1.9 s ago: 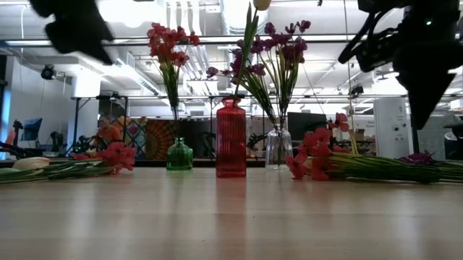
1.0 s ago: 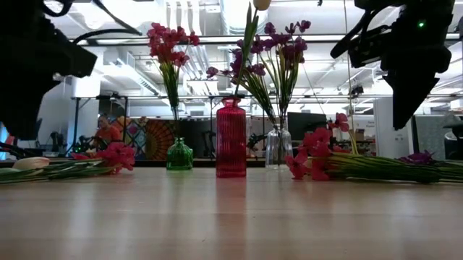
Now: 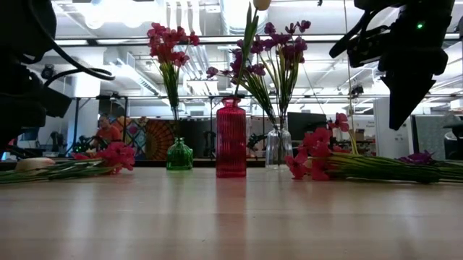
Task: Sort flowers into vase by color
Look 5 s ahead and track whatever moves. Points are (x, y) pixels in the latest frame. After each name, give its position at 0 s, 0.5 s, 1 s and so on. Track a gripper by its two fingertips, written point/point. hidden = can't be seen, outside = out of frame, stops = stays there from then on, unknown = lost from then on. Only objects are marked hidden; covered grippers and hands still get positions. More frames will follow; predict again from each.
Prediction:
white tulip: (25, 170) (24, 170) (24, 170) (19, 170) (21, 170) (33, 167) (33, 149) hidden hidden hidden (235, 37)
pink-red flower bunch: (81, 165) (86, 166) (92, 166) (94, 166) (94, 166) (96, 166) (100, 166) stops
robot's right gripper: (393, 126)/(395, 123) (393, 126)/(394, 123) (390, 125)/(392, 123) (390, 125)/(392, 123) (390, 125)/(392, 123) (389, 125)/(391, 123) (399, 125)/(398, 122) (385, 92)/(381, 94) outside outside outside

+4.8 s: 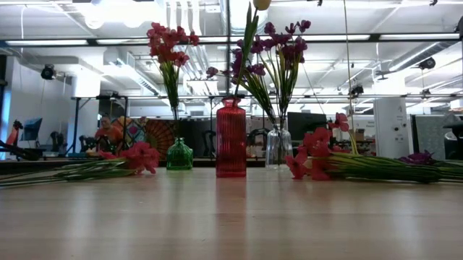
white tulip: (229, 36) (245, 37) (260, 39) (276, 40) (257, 38) (238, 36) (223, 35) (223, 38) (223, 41) stops
robot's left gripper: outside outside outside outside outside (145, 5)/(137, 3) (137, 9)/(130, 5) stops
robot's right gripper: outside outside outside outside outside outside outside (223, 0)/(223, 1) (221, 9)/(221, 10) (219, 14)/(220, 14) (220, 15)/(220, 15)

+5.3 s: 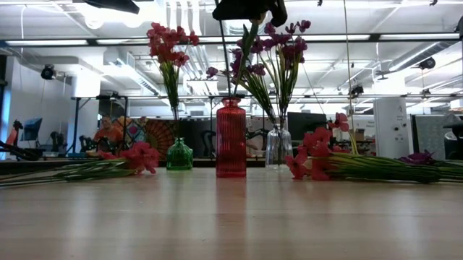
white tulip: (224, 47) (216, 64) stops
pink-red flower bunch: (358, 160) (358, 160) (358, 160) (358, 160) (358, 160) (358, 160) (358, 160) (358, 160) (357, 161) (353, 154) (345, 120)
robot's left gripper: (137, 11)/(130, 7) (137, 11)/(129, 8) (137, 12)/(129, 8) (139, 8)/(132, 3) (138, 9)/outside (140, 26)/(138, 14) (145, 41)/(143, 31) (146, 49)/(145, 40) stops
robot's right gripper: (220, 18)/(221, 18) (217, 17)/(224, 21) (216, 5)/(227, 12) outside outside/(296, 2) (356, 44)/(354, 52) (402, 107)/(394, 108) (426, 164)/(419, 159) (408, 172)/(405, 168) (400, 176)/(400, 175) (388, 148)/(388, 148)

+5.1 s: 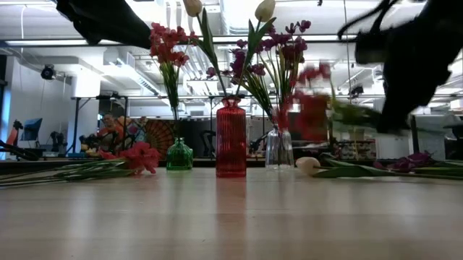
pink-red flower bunch: (344, 113) (376, 72) (389, 39) (327, 31) (274, 23) (261, 28) (263, 29) (255, 28) (207, 23) (165, 21) (144, 19)
robot's left gripper: (149, 44)/(148, 36) (160, 8)/outside outside outside outside outside outside outside outside outside outside
robot's right gripper: (381, 129)/(381, 129) (357, 52)/(357, 52) outside outside outside outside outside outside outside outside outside

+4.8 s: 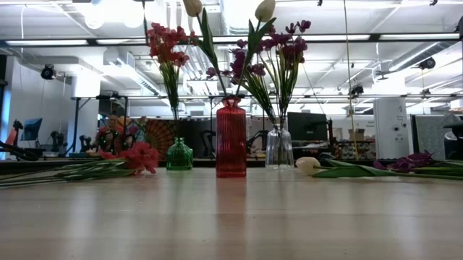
pink-red flower bunch: (145, 22) (142, 16) (143, 30) (143, 45) (146, 47) (154, 47) (157, 47) (159, 47) (166, 48) (174, 49) (174, 49)
robot's left gripper: outside outside outside (148, 23)/(148, 23) (156, 51)/(156, 51) (165, 63)/(165, 63) (168, 61)/(168, 61) (168, 64)/(168, 64) (177, 73)/(177, 73) (185, 78)/(185, 78) (183, 76)/(183, 76)

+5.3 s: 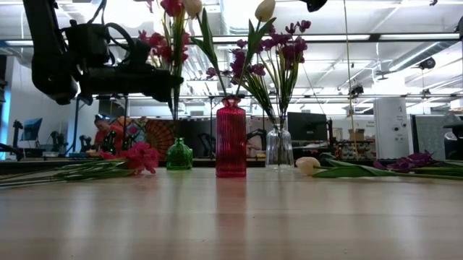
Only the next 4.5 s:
robot's left gripper: (183, 79)/(183, 79) (184, 78)/(184, 78) (186, 78)/(186, 78) (188, 82)/(188, 82) (188, 83)/(188, 83) (188, 84)/(188, 84) (188, 85)/(188, 85) (188, 86)/(188, 86) (187, 86)/(189, 86) (187, 91)/(190, 92)

